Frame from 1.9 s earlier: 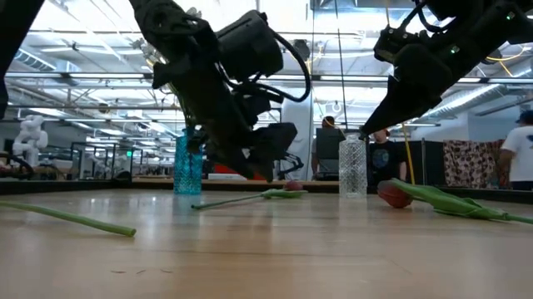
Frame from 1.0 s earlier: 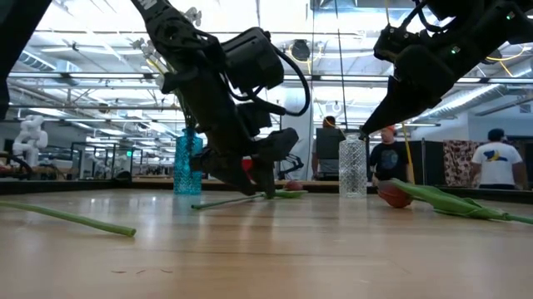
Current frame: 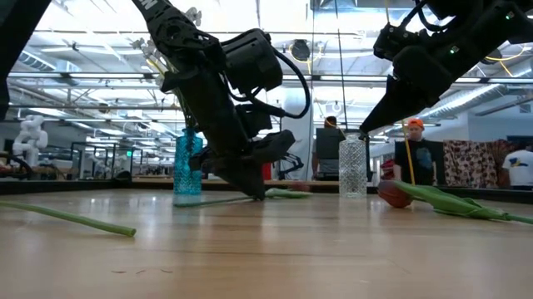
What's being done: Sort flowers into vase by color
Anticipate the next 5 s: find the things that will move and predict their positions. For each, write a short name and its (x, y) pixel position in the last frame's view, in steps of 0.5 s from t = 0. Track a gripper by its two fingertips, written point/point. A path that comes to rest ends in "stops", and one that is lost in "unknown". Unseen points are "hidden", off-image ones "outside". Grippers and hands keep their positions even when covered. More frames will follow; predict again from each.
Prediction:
red tulip with green stem: (260, 196) (267, 168) (275, 140) (277, 101) (271, 46) (267, 22) (279, 24) (300, 28) (297, 32) (298, 27) (318, 32)
robot's left gripper: (255, 202)/(259, 202) (257, 203)/(257, 203) (265, 166)/(265, 166) (284, 89)/(284, 89) (301, 15)/(301, 15) outside outside outside outside outside outside
robot's right gripper: (361, 131)/(362, 131) (362, 131)/(362, 131) (368, 137)/(369, 137) (367, 124)/(368, 126) (332, 68)/(333, 72) (333, 5)/(332, 12) outside outside/(324, 3) outside outside outside

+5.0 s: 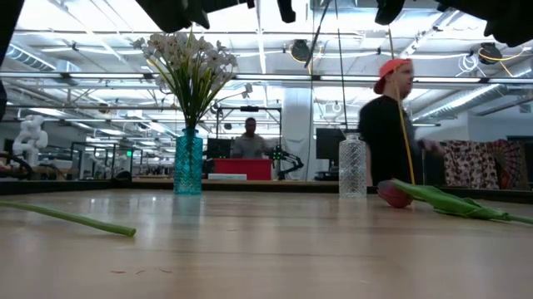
red tulip with green stem: (318, 32) (327, 37) (327, 37) (328, 37) (331, 42) (343, 34) (350, 33) (342, 43) (331, 48) (331, 50) (332, 54)
robot's left gripper: outside outside outside outside (352, 6)/outside (323, 34)/(334, 10) (307, 69)/(318, 46) (304, 66)/(314, 51) (304, 70)/(310, 63) (306, 83)/(312, 77) (309, 79)/(315, 72)
robot's right gripper: outside outside outside outside outside outside outside (332, 19)/(333, 19) (321, 46)/(322, 46) (324, 51)/(325, 51) (326, 54)/(326, 55)

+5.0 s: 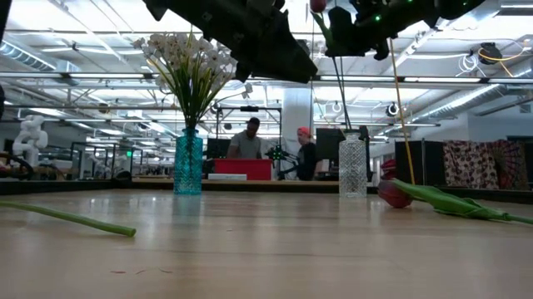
red tulip with green stem: (332, 54) (328, 73) (327, 87) (331, 93) (335, 98) (339, 101) (341, 106) stops
robot's left gripper: (309, 79)/(315, 72) (309, 78)/(315, 71) (309, 77)/(315, 70) (309, 77)/(315, 70) (309, 76)/(315, 70) (306, 81)/(312, 75) (306, 82)/(312, 76) (306, 82)/(311, 76) (306, 80)/(312, 74) (271, 98)/(273, 91) (222, 106)/(221, 95)
robot's right gripper: (326, 54)/(326, 55) (323, 75)/(323, 75) (324, 91)/(325, 91) (328, 96)/(329, 96) (328, 100)/(333, 101) (327, 98)/(340, 99) (339, 92)/(356, 94) (355, 69)/(369, 76) (387, 68)/(396, 80) (409, 55)/(414, 75) (419, 84)/(425, 98)

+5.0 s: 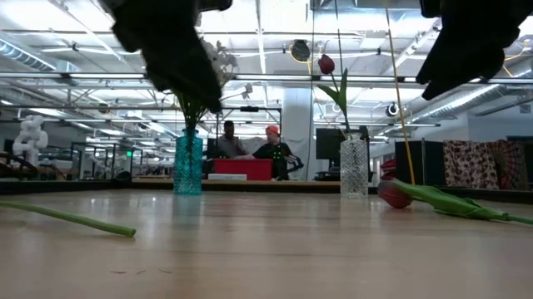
red tulip with green stem: (60, 215) (60, 215) (60, 215) (60, 215) (60, 215) (60, 215) (64, 217) (70, 219) (62, 219) (43, 219) (38, 219)
robot's left gripper: (222, 106)/(221, 95) (144, 130)/(146, 116) (31, 120)/(39, 97) outside outside outside/(28, 179) (4, 201)/(40, 196) (12, 212)/(48, 206) (14, 215)/(49, 209) (16, 225)/(49, 220) (62, 204)/(78, 201)
robot's right gripper: (419, 84)/(425, 98) (415, 93)/(420, 107) (416, 97)/(417, 114) (406, 79)/(406, 103) (403, 73)/(403, 99) (404, 73)/(404, 99) (404, 73)/(404, 99) (404, 72)/(403, 98) (404, 70)/(403, 97) (400, 60)/(398, 90) (400, 60)/(398, 90)

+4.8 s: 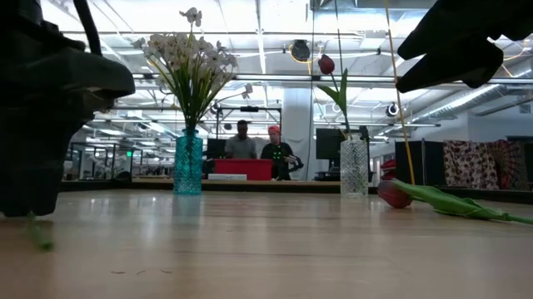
red tulip with green stem: (32, 219) (47, 218) (61, 216) (81, 207) (119, 167) (157, 128) (179, 64) (192, 8) hidden hidden hidden
robot's left gripper: (30, 221)/(53, 218) (63, 194)/(80, 190) (87, 198)/(113, 192) (92, 222)/(112, 219) (101, 213)/(102, 213) (158, 150)/(158, 150) (260, 25)/(260, 25) outside outside outside outside
robot's right gripper: (400, 60)/(398, 90) (401, 60)/(399, 90) (403, 59)/(399, 90) (403, 59)/(399, 90) (403, 58)/(399, 89) (410, 44)/(404, 75) (420, 1)/(404, 43) (411, 20)/(405, 41) outside outside outside

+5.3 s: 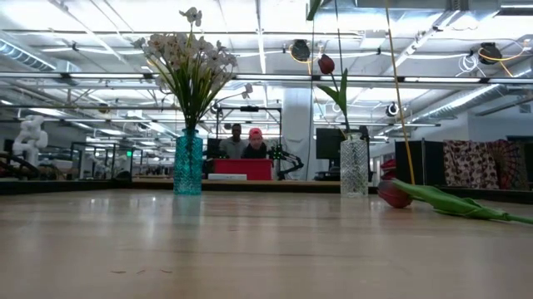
red tulip with green stem: (315, 7) (311, 9) (316, 7) (323, 4) (339, 9) (361, 20) (380, 31) (387, 44) (390, 52) (383, 52) (367, 50)
robot's left gripper: outside outside outside outside outside outside outside outside (321, 8)/(324, 6) (325, 43)/(327, 43) (322, 56)/(324, 55)
robot's right gripper: outside outside outside outside outside outside outside (404, 11)/(404, 12) (399, 23)/(399, 23) outside (366, 34)/(366, 34)

